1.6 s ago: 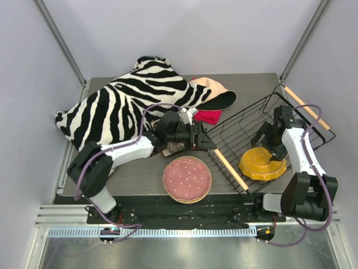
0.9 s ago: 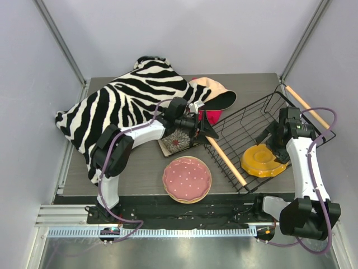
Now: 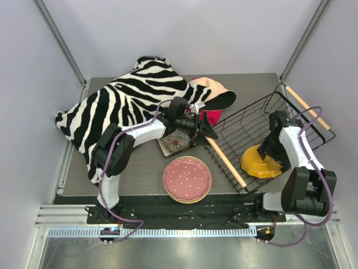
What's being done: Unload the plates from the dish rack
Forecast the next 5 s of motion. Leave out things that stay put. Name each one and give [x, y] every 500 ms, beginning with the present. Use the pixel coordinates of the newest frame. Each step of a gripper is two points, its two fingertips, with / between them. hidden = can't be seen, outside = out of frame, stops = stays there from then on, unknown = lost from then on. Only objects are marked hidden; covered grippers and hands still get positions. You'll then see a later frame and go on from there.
yellow polka-dot plate: [263, 161] [263, 161] [263, 161] [263, 161] [262, 161] [261, 161] [260, 162] [261, 162] [265, 160] [270, 155] [274, 148]
robot's right gripper: [264, 161]/[282, 173] [267, 154]/[280, 169] [259, 137]/[266, 154] [247, 144]/[262, 159] [246, 164]/[259, 181] [245, 166]/[256, 184] [251, 156]/[260, 176] [249, 160]/[257, 179] [243, 162]/[253, 181] [250, 154]/[261, 171] [253, 147]/[264, 163]

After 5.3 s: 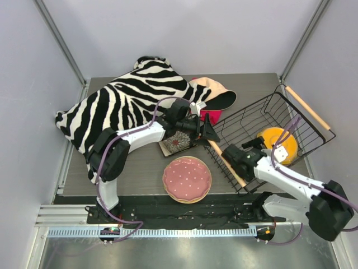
yellow polka-dot plate: [276, 146] [272, 148] [269, 151] [276, 146] [275, 146] [274, 147] [274, 149] [274, 150] [274, 149] [275, 149] [278, 150]
robot's left gripper: [212, 144]/[221, 141] [209, 141]/[220, 139] [203, 128]/[216, 128] [203, 127]/[214, 128] [207, 129]/[208, 129] stops
robot's right gripper: [256, 144]/[266, 161] [258, 141]/[273, 152] [247, 139]/[265, 146] [241, 146]/[259, 150] [247, 144]/[264, 147] [253, 141]/[270, 145] [253, 141]/[271, 143] [257, 133]/[277, 136] [254, 144]/[273, 145] [255, 144]/[274, 145] [260, 141]/[274, 142]

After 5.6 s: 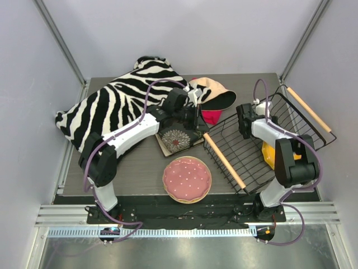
yellow polka-dot plate: [281, 153] [280, 153] [279, 152] [280, 151] [280, 150] [279, 149] [274, 144] [272, 144] [272, 144] [269, 139] [270, 140]
robot's right gripper: [268, 136]/[281, 137] [265, 139]/[278, 140] [263, 142]/[276, 143] [265, 141]/[275, 141] [265, 142]/[274, 141] [264, 140]/[273, 139] [255, 125]/[255, 125] [259, 141]/[268, 140] [252, 141]/[264, 139] [250, 137]/[261, 135] [248, 141]/[261, 138]

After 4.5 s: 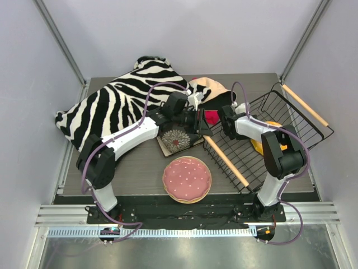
yellow polka-dot plate: [269, 139] [271, 140] [271, 141] [272, 143] [272, 142] [271, 136] [269, 131] [269, 128] [269, 123] [267, 117] [268, 116]
black wire dish rack with wooden handles: [266, 137] [266, 137] [267, 137] [267, 138] [267, 138] [265, 133] [263, 127] [263, 125] [263, 122] [262, 119] [262, 118]
robot's left gripper: [207, 134]/[212, 134] [205, 126]/[207, 126] [200, 118]/[209, 119] [211, 125]/[220, 130] [219, 128]/[219, 128] [217, 121]/[217, 122] [216, 119]/[217, 119] [216, 118]/[217, 118] [217, 116]/[218, 116] stops
robot's right gripper: [249, 137]/[261, 136] [248, 141]/[261, 138] [253, 142]/[269, 141] [251, 143]/[269, 145] [249, 147]/[265, 149] [254, 144]/[268, 141] [253, 140]/[266, 136] [258, 143]/[270, 137] [259, 138]/[270, 132] [258, 132]/[269, 126] [261, 130]/[270, 124]

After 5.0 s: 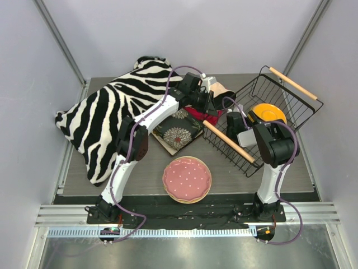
yellow polka-dot plate: [268, 116] [268, 115] [272, 112] [281, 106] hidden [238, 89] [186, 142] [185, 167] [186, 174] [188, 175] [188, 176]
robot's left gripper: [216, 114]/[217, 115] [216, 114]/[217, 114] [216, 114]/[217, 114] [216, 114]/[217, 114] [209, 83]/[222, 87] [169, 85]/[182, 90] [159, 135]/[169, 139] [151, 158]/[163, 160] [152, 165]/[164, 164] [159, 170]/[172, 170] [161, 169]/[174, 170]
robot's right gripper: [261, 130]/[270, 124] [266, 124]/[273, 119] [274, 119]/[277, 117] [284, 111]/[289, 110] [280, 99]/[286, 99] [238, 97]/[243, 98] [191, 147]/[195, 148] [189, 172]/[192, 173] [191, 180]/[194, 182] [193, 183]/[200, 186] [194, 182]/[207, 187]

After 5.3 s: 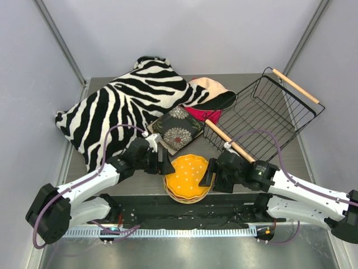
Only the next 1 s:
robot's left gripper: [161, 169]/[174, 170] [147, 155]/[165, 156] [125, 134]/[145, 133]
robot's right gripper: [200, 184]/[213, 189] [203, 176]/[218, 178] [238, 117]/[260, 123]

